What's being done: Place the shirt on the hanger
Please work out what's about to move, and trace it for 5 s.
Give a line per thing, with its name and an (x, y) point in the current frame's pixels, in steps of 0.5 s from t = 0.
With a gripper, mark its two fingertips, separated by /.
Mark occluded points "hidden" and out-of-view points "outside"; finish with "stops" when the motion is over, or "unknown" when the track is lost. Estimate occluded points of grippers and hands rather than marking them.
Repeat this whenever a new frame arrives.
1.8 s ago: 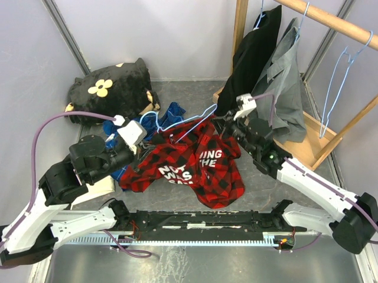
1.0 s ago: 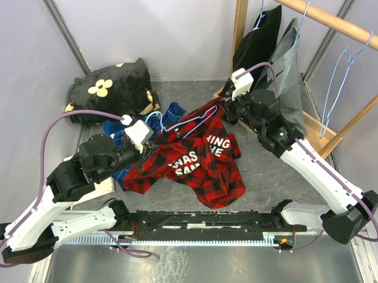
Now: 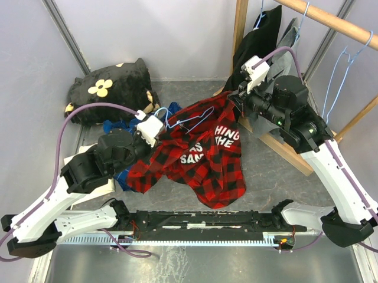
red plaid shirt: (195, 153) (196, 144) (202, 119) (199, 135) (197, 147) (195, 156) (192, 159) (194, 160) stops
light blue wire hanger: (180, 126) (186, 112) (194, 78) (196, 103) (188, 128) (188, 148) (194, 158) (196, 160) (194, 160) (192, 163) (194, 164)
left gripper: (162, 140)/(159, 144) (165, 129)/(163, 132) (171, 104)/(168, 109) (179, 121)/(176, 125) (172, 140)/(170, 144) (173, 155)/(171, 159) (179, 164)/(178, 168) (182, 167)/(180, 170) (180, 167)/(179, 171) (179, 170)/(178, 173) (180, 170)/(179, 174)
right gripper: (227, 94)/(229, 98) (222, 95)/(223, 99) (238, 82)/(239, 85) (209, 128)/(210, 132) (221, 142)/(220, 150) (236, 145)/(232, 162) (225, 150)/(224, 166) (222, 150)/(221, 160) (219, 146)/(219, 156) (219, 146)/(219, 164) (226, 149)/(223, 168)

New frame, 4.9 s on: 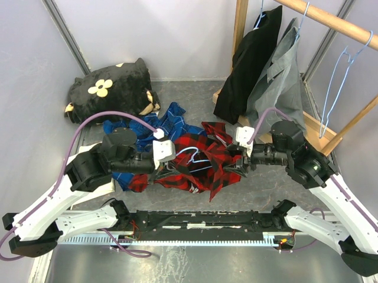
red plaid shirt: (195, 161) (195, 161) (195, 161) (196, 161) (197, 162) (197, 163) (198, 165) (200, 167) (203, 169) stops
light blue wire hanger: (194, 164) (194, 164) (194, 164) (194, 165) (194, 166) (196, 166) (198, 167) (201, 167) (205, 166) (204, 164) (201, 160)
left gripper: (180, 170)/(179, 174) (181, 171)/(179, 174) (181, 171)/(180, 175) (181, 172)/(180, 175) (182, 171)/(180, 175) (182, 169)/(181, 174) (172, 162)/(175, 174) (170, 157)/(174, 179) (177, 162)/(180, 181) (179, 170)/(179, 174) (175, 168)/(174, 171)
right gripper: (226, 149)/(223, 169) (222, 152)/(221, 167) (218, 155)/(218, 166) (217, 159)/(217, 167) (216, 162)/(217, 168) (215, 163)/(216, 168) (220, 166)/(221, 170) (223, 167)/(224, 171) (227, 166)/(228, 170) (229, 159)/(231, 171) (246, 151)/(241, 180)

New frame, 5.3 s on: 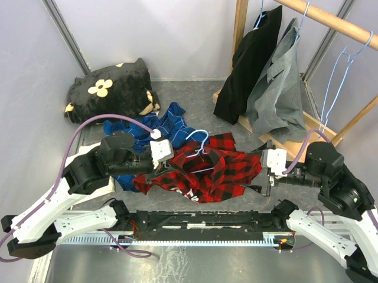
red plaid shirt: (202, 169) (202, 169) (202, 169) (202, 170) (206, 167) (212, 150) (216, 148) (219, 155) (222, 162) (225, 160) (249, 171)
light blue wire hanger: (201, 159) (203, 160) (204, 161) (201, 159) (204, 153) (212, 121) (213, 111) (209, 115) (215, 128) (222, 130) (265, 151)
left gripper: (175, 167)/(174, 171) (177, 167)/(176, 171) (179, 168)/(178, 172) (176, 169)/(175, 173) (168, 157)/(174, 170) (139, 133)/(156, 151) (135, 130)/(153, 142) (145, 137)/(160, 140) (156, 137)/(168, 142) (161, 136)/(173, 142) (177, 120)/(188, 124)
right gripper: (249, 152)/(242, 186) (229, 144)/(226, 175) (223, 148)/(221, 169) (223, 147)/(221, 160) (225, 151)/(224, 157) (232, 129)/(231, 132) (229, 120)/(230, 124) (224, 124)/(225, 127) (227, 139)/(229, 142) (236, 143)/(238, 146) (281, 167)/(281, 170)

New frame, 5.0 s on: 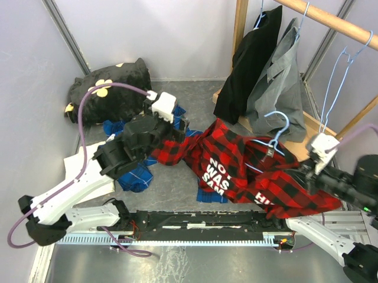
red plaid shirt: (251, 172) (262, 187) (265, 186) (268, 183) (286, 163) (319, 156) (319, 151) (310, 140) (323, 139) (299, 131) (297, 129)
light blue wire hanger: (269, 153) (290, 171) (293, 169) (303, 162) (333, 128) (374, 112) (364, 105) (352, 75) (369, 79) (326, 53) (334, 53)
gray shirt: (278, 87) (278, 87) (279, 87) (282, 87) (282, 77) (280, 77) (280, 79) (280, 79) (280, 81) (276, 80) (276, 80)
thin light blue wire hanger: (340, 85) (340, 85) (340, 85) (340, 85) (340, 85) (341, 83) (346, 80) (346, 80) hidden (361, 92) (361, 94)
left gripper: (179, 118)/(189, 123) (228, 89)/(238, 96) (281, 109)/(288, 129) (267, 95)/(277, 104) (253, 76)/(261, 83) (253, 77)/(261, 83) (254, 78)/(262, 84) (256, 82)/(264, 89) (256, 83)/(264, 90) (254, 86)/(262, 93) (254, 88)/(262, 95)
right gripper: (286, 169)/(285, 173) (308, 191)/(308, 194) (307, 187)/(307, 191) (316, 182)/(315, 185) (335, 154)/(334, 158) outside (357, 136)/(355, 141) (333, 107)/(332, 111) (358, 106)/(357, 111) (304, 85)/(303, 90) (307, 83)/(305, 88)

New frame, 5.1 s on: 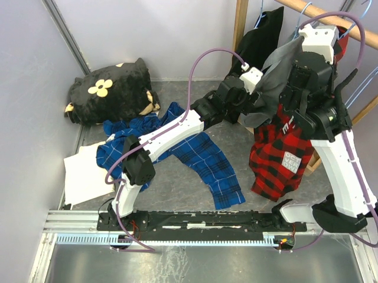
light blue wire hanger: (337, 53) (331, 57) (326, 60) stops
left gripper: (254, 88)/(262, 96) (253, 89)/(261, 96) (245, 89)/(254, 96) (220, 98)/(231, 103) (193, 115)/(204, 120) (182, 118)/(192, 121) (167, 114)/(178, 116) (142, 113)/(155, 114) (137, 115)/(149, 117) stops
right gripper: (307, 83)/(306, 87) (308, 81)/(307, 86) (309, 86)/(306, 100) (306, 113)/(304, 138) (289, 152)/(292, 174) (272, 163)/(279, 181) (250, 168)/(267, 183) (230, 166)/(247, 175) (236, 176)/(249, 176) (247, 181)/(260, 177) (254, 170)/(266, 168)

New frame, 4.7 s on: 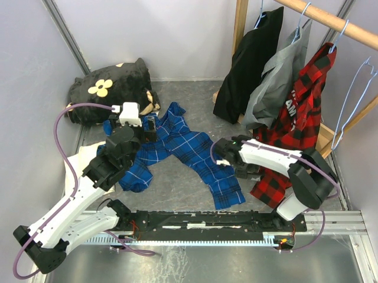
red plaid shirt: (294, 130) (296, 126) (298, 123) (295, 126) (293, 128) (292, 128) (294, 127) (295, 123) (297, 121) (305, 114) (306, 112)
left gripper: (139, 116)/(152, 117) (139, 116)/(152, 117) (140, 116)/(152, 117) (147, 121)/(159, 123) (197, 146)/(205, 153) (246, 162)/(247, 175) (268, 171)/(260, 188) (275, 163)/(269, 177) (277, 147)/(273, 158) (286, 132)/(283, 143) (285, 126)/(282, 137)
right gripper: (249, 177)/(262, 175) (259, 164)/(270, 162) (258, 155)/(268, 152) (254, 150)/(264, 165) (283, 137)/(272, 153) (307, 132)/(283, 146) (311, 135)/(286, 150) (310, 138)/(285, 153) (310, 140)/(284, 154) (313, 141)/(287, 156) (315, 144)/(288, 157)

